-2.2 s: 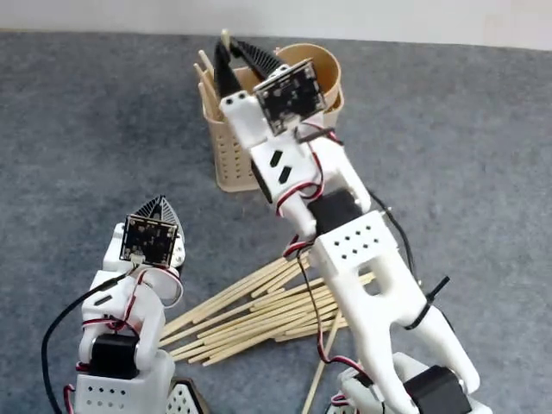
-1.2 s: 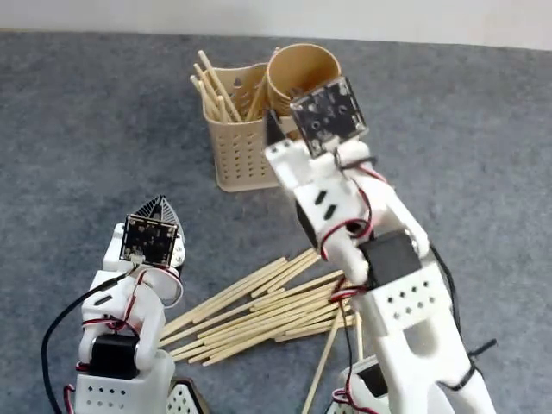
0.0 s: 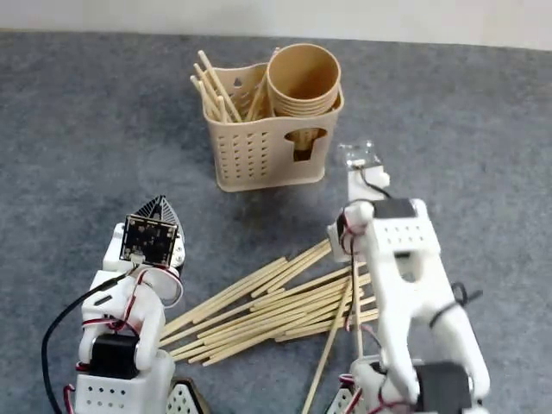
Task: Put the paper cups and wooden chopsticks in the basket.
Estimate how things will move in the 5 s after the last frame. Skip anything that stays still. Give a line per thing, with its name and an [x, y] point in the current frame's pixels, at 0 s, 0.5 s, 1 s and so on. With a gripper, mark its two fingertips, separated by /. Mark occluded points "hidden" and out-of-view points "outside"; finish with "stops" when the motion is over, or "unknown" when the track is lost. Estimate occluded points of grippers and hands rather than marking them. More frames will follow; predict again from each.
wooden chopstick: [357, 288] [357, 288] [357, 288] [358, 286] [363, 269] [367, 251] [335, 213] [302, 144] [281, 98] [258, 81] [241, 70]
right gripper: [344, 248]/[366, 244] [347, 251]/[368, 248] [348, 253]/[366, 250] [351, 254]/[359, 253] [357, 230]/[364, 230] [362, 207]/[370, 206] [324, 165]/[332, 163] [290, 91]/[302, 89] [271, 43]/[284, 42] [243, 21]/[257, 20] [224, 9]/[237, 7]

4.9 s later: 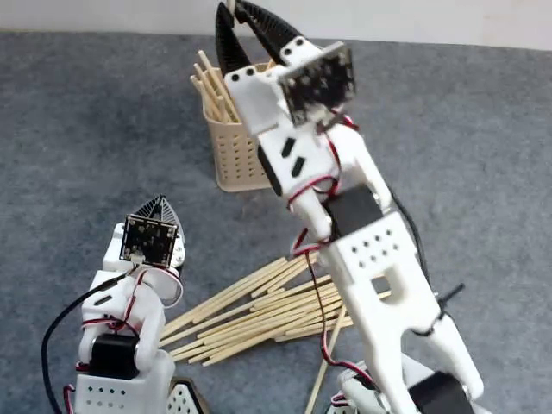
wooden chopstick: [240, 67] [248, 83] [256, 99] [247, 106] [233, 111] [228, 113] stops
right gripper: [222, 3]/[235, 2] [231, 29]/[244, 27] [241, 55]/[253, 53] [260, 88]/[275, 82] [280, 122]/[301, 111] [299, 173]/[322, 165] [317, 237]/[340, 234] [327, 280]/[349, 280] [332, 296]/[353, 298] [337, 301]/[355, 304] [339, 296]/[348, 298]

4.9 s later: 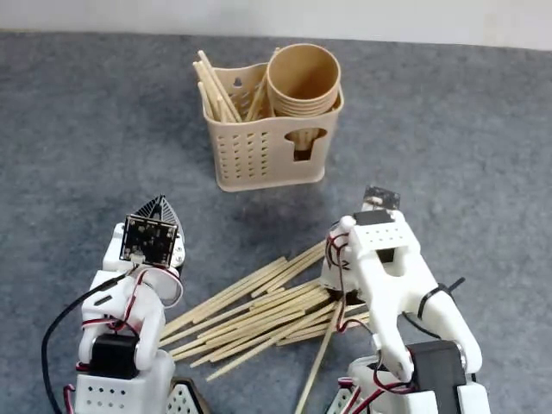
wooden chopstick: [323, 348] [318, 343] [316, 294] [314, 244] [298, 167] [280, 86] [270, 63] [265, 78] [260, 92] [243, 110] [236, 114]
right gripper: [338, 301]/[347, 303] [342, 278]/[351, 279] [343, 225]/[351, 227] [343, 173]/[351, 175] [326, 101]/[335, 103] [313, 30]/[322, 30] [298, 13]/[307, 12] [277, 30]/[288, 30] [257, 46]/[269, 47] [272, 74]/[294, 72] [297, 119]/[318, 118]

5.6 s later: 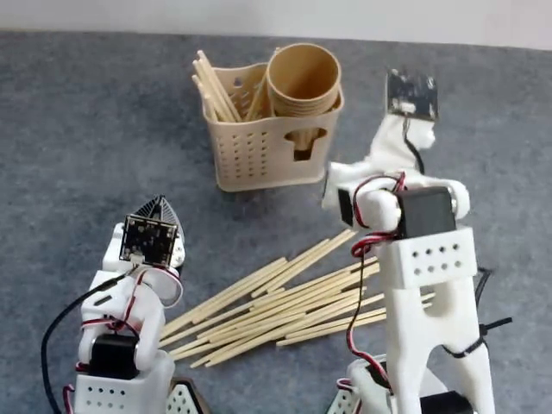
wooden chopstick: [327, 252] [327, 252] [327, 252] [327, 252] [327, 252] [327, 252] [328, 252] [332, 247] [332, 232] [315, 218] [295, 159]
right gripper: [327, 173]/[347, 174] [352, 203]/[371, 209] [370, 215]/[388, 223] [374, 210]/[391, 220] [377, 208]/[392, 219] [381, 210]/[391, 219] [384, 212]/[390, 218] [388, 202]/[395, 208] [382, 182]/[389, 187] [355, 169]/[362, 173] [353, 112]/[360, 110]

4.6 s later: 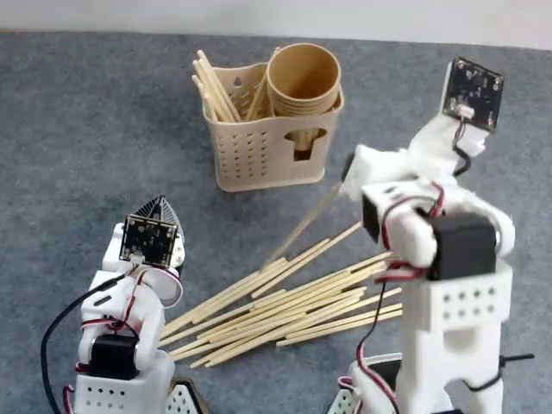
wooden chopstick: [312, 216] [294, 143] [291, 82] [281, 87] [260, 97] [267, 123] [267, 129] stops
right gripper: [349, 166]/[356, 171] [352, 98]/[359, 97] [343, 43]/[351, 43] [314, 42]/[323, 42] [280, 55]/[289, 53] [280, 72]/[326, 65] [288, 136]/[300, 135] [314, 178]/[325, 178] [339, 185]/[355, 186] [345, 207]/[365, 211] [349, 219]/[370, 226]

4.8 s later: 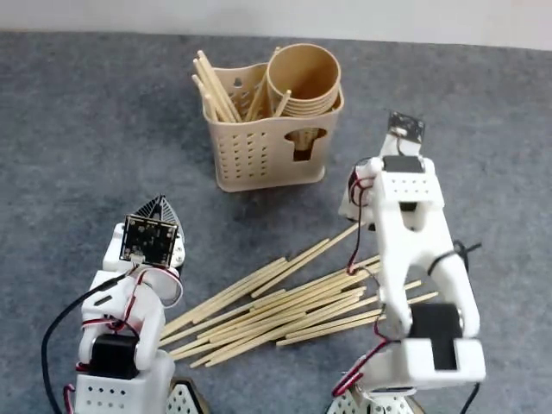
wooden chopstick: [315, 254] [315, 254] [315, 254] [324, 248] [332, 238] [336, 218] [311, 219] [298, 187] [299, 91] [283, 96] [267, 101]
right gripper: [349, 220]/[371, 226] [349, 218]/[368, 226] [355, 218]/[370, 228] [359, 210]/[369, 217] [363, 197]/[370, 202] [373, 169]/[379, 173] [344, 158]/[352, 161] [329, 125]/[340, 126] [335, 45]/[349, 48] [302, 49]/[315, 51] [270, 53]/[282, 54]

